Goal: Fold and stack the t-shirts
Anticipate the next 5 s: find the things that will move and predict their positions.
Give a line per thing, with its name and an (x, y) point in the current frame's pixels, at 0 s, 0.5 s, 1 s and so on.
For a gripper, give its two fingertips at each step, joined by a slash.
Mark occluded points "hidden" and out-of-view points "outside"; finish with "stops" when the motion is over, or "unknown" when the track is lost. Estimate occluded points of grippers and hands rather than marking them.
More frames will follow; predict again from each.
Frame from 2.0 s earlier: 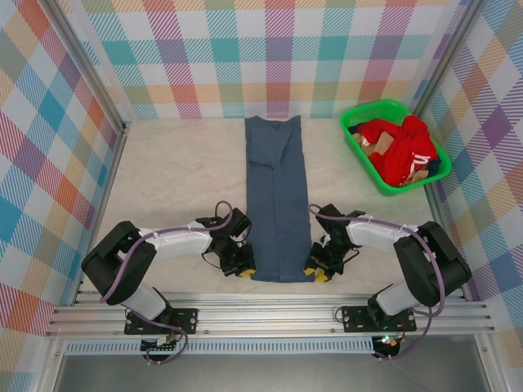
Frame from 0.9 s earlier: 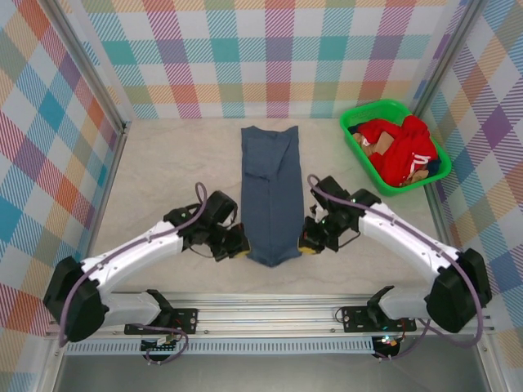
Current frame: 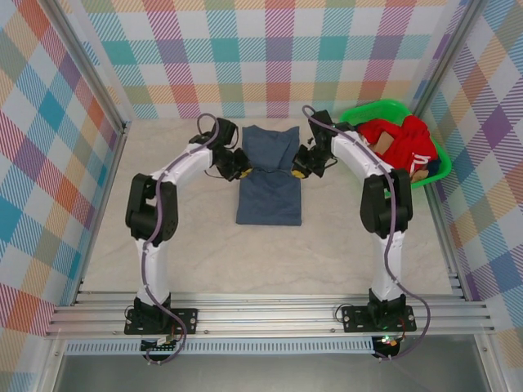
blue t-shirt: (270, 177) (270, 177) (270, 177) (272, 175) (271, 176) (269, 210) (266, 230) (266, 220) (267, 217) (265, 212) (262, 211)
robot's left gripper: (246, 172)/(248, 171) (230, 189)/(238, 183) (239, 225)/(246, 219) (245, 218)/(246, 218) (245, 218)/(245, 218) (244, 263)/(245, 263) (247, 263)/(247, 263) (237, 234)/(237, 234) (237, 194)/(237, 194) (222, 197)/(234, 187) (231, 228)/(241, 217)
robot's right gripper: (295, 174)/(295, 174) (299, 175)/(310, 182) (297, 220)/(307, 227) (294, 218)/(300, 223) (297, 219)/(297, 219) (298, 257)/(298, 257) (302, 259)/(302, 259) (298, 222)/(298, 222) (290, 186)/(290, 186) (292, 178)/(302, 185) (287, 210)/(297, 216)

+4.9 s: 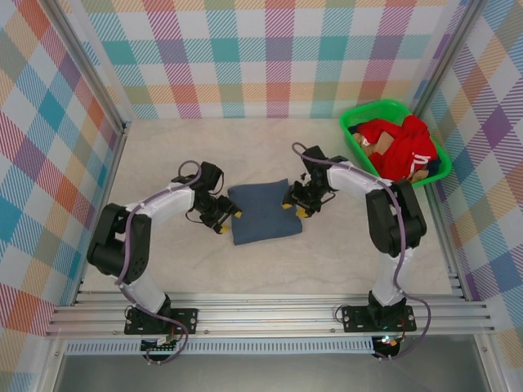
blue t-shirt: (265, 212) (252, 206) (213, 197) (205, 195) (195, 184) (170, 155) (164, 148) stops
robot's left gripper: (228, 228)/(238, 217) (219, 205)/(230, 195) (207, 226)/(215, 210) (215, 222)/(216, 203) (213, 212)/(212, 201) (175, 172)/(176, 164) (173, 172)/(176, 159) (170, 168)/(176, 147) (155, 163)/(180, 142) (140, 208)/(169, 190) (140, 218)/(169, 206)
robot's right gripper: (286, 207)/(297, 213) (282, 208)/(282, 209) (231, 197)/(234, 200) (263, 186)/(270, 195) (284, 193)/(290, 200) (299, 189)/(305, 197) (301, 188)/(309, 199) (303, 164)/(312, 175) (329, 148)/(349, 161) (338, 164)/(366, 174) (352, 204)/(382, 208)

